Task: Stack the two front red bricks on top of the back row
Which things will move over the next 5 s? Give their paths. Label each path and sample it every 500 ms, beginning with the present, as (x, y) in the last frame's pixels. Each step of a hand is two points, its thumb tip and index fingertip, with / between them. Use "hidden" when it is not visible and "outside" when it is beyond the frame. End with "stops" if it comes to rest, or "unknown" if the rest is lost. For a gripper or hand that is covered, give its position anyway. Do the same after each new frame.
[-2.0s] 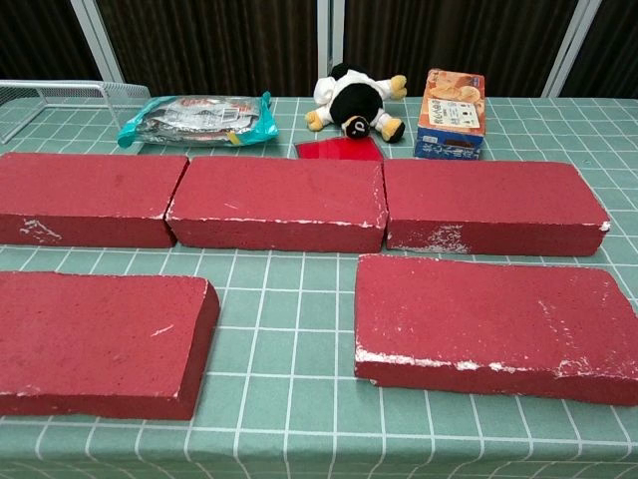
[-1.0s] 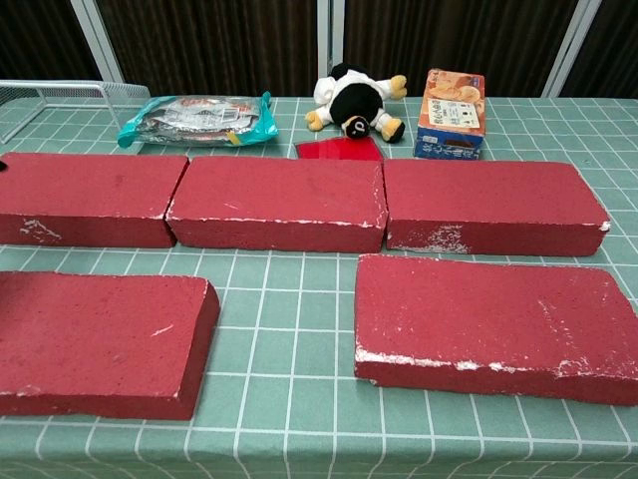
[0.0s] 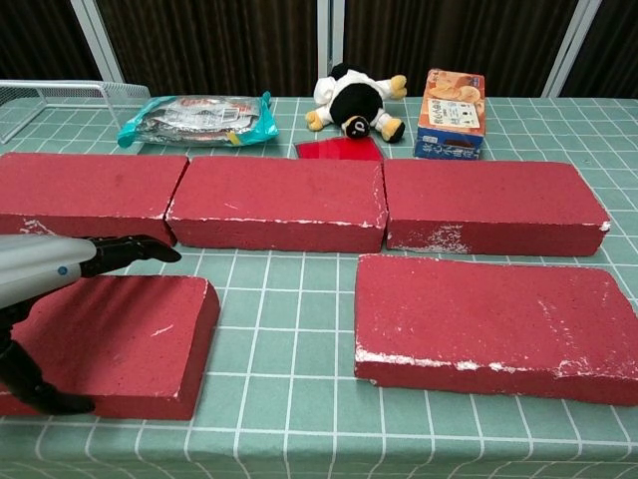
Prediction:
red brick: (98, 345) (98, 343) (97, 331) (92, 190) (129, 156) (137, 164) (136, 170) stops
left robot hand: (93, 405)/(179, 257) (82, 406)/(166, 265) (78, 395)/(164, 249) (76, 241)/(148, 110) (144, 189)/(199, 88) (160, 194)/(219, 109) (159, 201)/(220, 118) (159, 200)/(216, 118) (157, 202)/(215, 121) (156, 203)/(218, 121) (132, 184)/(201, 88)

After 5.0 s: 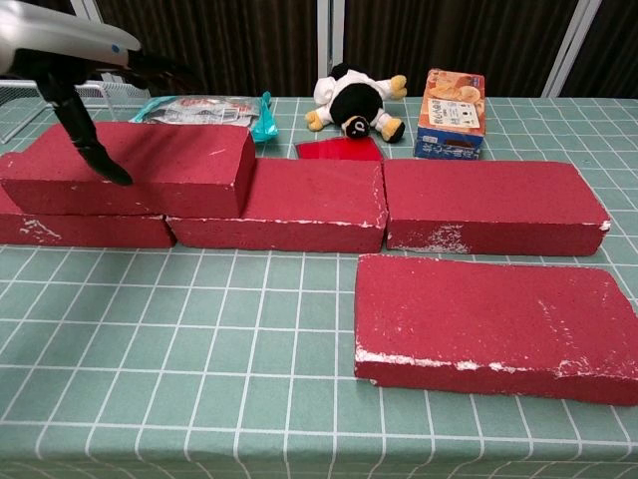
red brick with chipped white edge: (496, 328) (496, 328) (496, 328) (496, 328) (496, 328) (496, 327) (497, 249) (452, 109) (409, 124) (383, 153) (370, 161)
right robot hand: outside outside (608, 367)/(518, 218) (554, 393)/(462, 248) (534, 389)/(456, 251) (530, 386)/(457, 247) (544, 315)/(467, 163) (490, 159)/(408, 30) (439, 163)/(376, 55) (411, 186)/(350, 95) (396, 194)/(333, 109)

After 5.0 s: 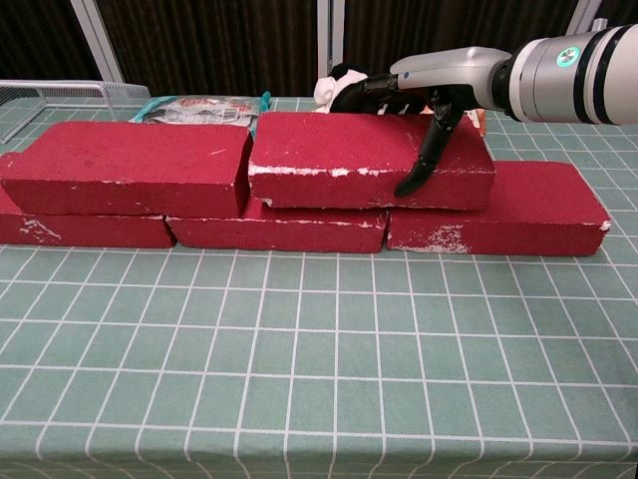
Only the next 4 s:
red brick with chipped white edge: (370, 161) (365, 165) (360, 169) (355, 172) (352, 171) (350, 170) (348, 171) stops
right robot hand: (396, 194)/(333, 109) (391, 197)/(332, 112) (386, 202)/(332, 116) (381, 204)/(332, 118) (377, 204)/(332, 119) (374, 202)/(330, 117) (372, 204)/(328, 117) (369, 206)/(324, 117) (368, 206)/(322, 116)

